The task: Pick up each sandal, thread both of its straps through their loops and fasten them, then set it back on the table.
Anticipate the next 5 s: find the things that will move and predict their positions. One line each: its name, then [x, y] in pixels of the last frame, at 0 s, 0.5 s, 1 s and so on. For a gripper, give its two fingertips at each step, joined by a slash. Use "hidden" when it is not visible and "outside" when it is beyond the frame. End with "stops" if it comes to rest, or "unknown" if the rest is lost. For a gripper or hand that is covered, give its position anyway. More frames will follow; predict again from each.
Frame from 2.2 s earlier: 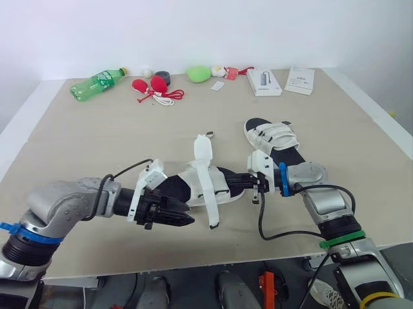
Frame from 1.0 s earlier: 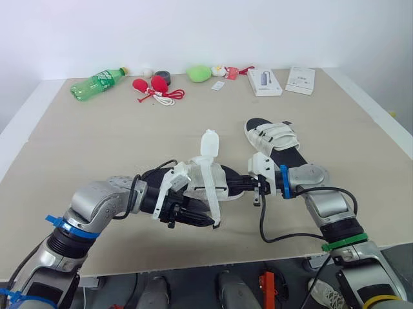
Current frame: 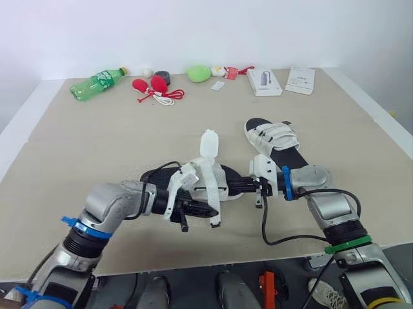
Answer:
left gripper: [218, 213]/[217, 212] [211, 195]/[210, 195] [205, 177]/[203, 177] [203, 175]/[202, 176] [204, 180]/[203, 180] [207, 184]/[205, 181] [209, 176]/[206, 171] [211, 161]/[210, 163] [213, 174]/[211, 174] [214, 182]/[213, 182] [215, 184]/[213, 184]

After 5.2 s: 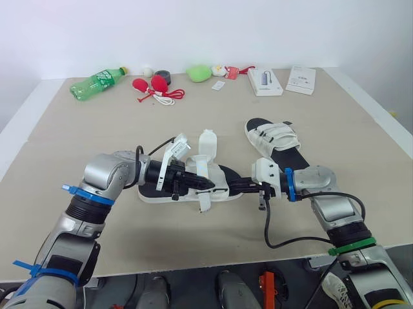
left gripper: [216, 185]/[214, 185] [187, 171]/[188, 178] [195, 230]/[192, 218] [198, 221]/[194, 210] [200, 213]/[196, 201] [204, 208]/[201, 201] [200, 217]/[199, 215] [200, 242]/[199, 239] [193, 234]/[197, 214] [188, 219]/[199, 188] [197, 227]/[213, 201]

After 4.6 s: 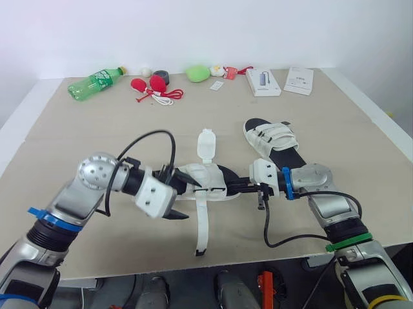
left gripper: [189, 217]/[201, 187] [199, 229]/[216, 204] [208, 216]/[210, 213] [207, 209]/[209, 207] [203, 176]/[203, 174] [199, 164]/[198, 163] [196, 166]/[195, 165] [194, 159]/[190, 154] [190, 144]/[182, 135] [193, 157]/[189, 154] [189, 150]/[188, 150]

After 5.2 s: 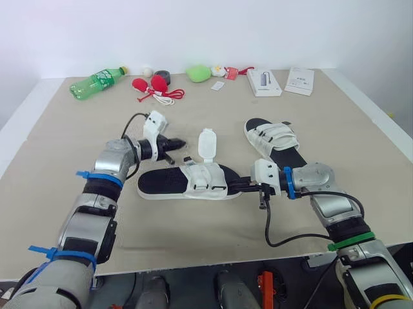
left gripper: [187, 143]/[185, 142] [200, 143]/[199, 144] [222, 144]/[220, 144] [239, 130]/[236, 131] [236, 136]/[233, 136] [235, 140]/[231, 141] [237, 142]/[234, 143] [226, 146]/[218, 131] [212, 151]/[199, 117] [221, 144]/[219, 136] [222, 154]/[223, 152]

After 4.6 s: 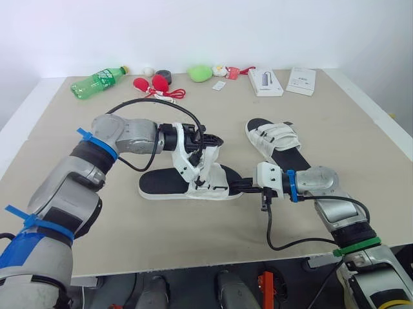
left gripper: [223, 143]/[223, 140] [222, 156]/[223, 154] [213, 193]/[219, 162] [206, 216]/[201, 192] [225, 227]/[213, 205] [228, 222]/[222, 212] [227, 200]/[225, 199] [228, 171]/[226, 171] [228, 172]/[226, 172] [228, 175]/[226, 175] [229, 179]/[227, 179]

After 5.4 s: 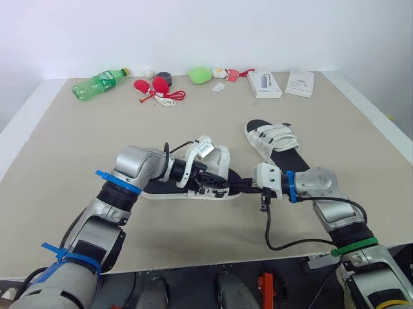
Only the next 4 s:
left gripper: [229, 185]/[227, 184] [228, 182]/[225, 178] [230, 164]/[228, 162] [230, 169]/[228, 168] [225, 187]/[223, 183] [215, 203]/[212, 188] [211, 213]/[207, 194] [216, 213]/[212, 198] [222, 214]/[217, 203]

